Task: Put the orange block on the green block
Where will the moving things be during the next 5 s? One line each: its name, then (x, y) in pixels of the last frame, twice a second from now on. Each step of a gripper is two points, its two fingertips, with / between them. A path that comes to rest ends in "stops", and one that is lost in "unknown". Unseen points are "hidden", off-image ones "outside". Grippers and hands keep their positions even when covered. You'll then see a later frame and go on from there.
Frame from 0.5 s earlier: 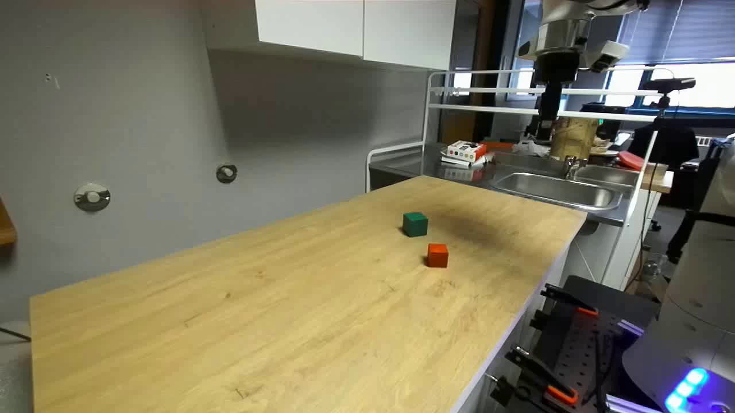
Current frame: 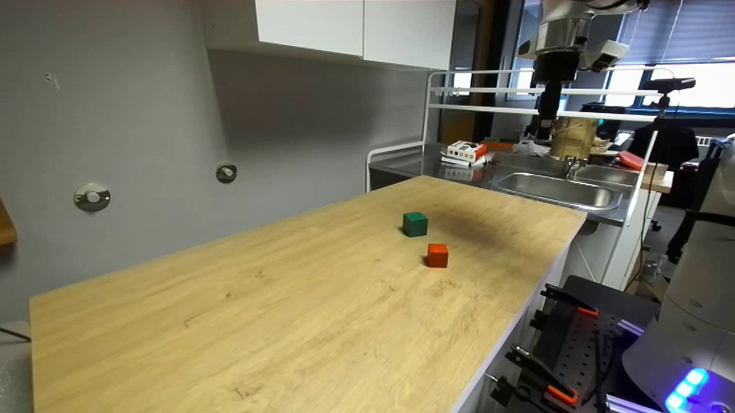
orange block: (438, 256) (438, 256) (438, 256) (438, 256) (438, 256) (438, 256) (431, 255) (420, 236) (409, 206) (409, 189) (415, 200)
gripper: (542, 139)/(543, 140) (537, 143)/(539, 144) (496, 161)/(486, 158) (462, 182)/(436, 176) (450, 214)/(416, 208) (447, 241)/(410, 238) (445, 259)/(417, 258) (430, 251)/(413, 250) (414, 212)/(398, 210) (417, 194)/(402, 191) (423, 205)/(408, 203)

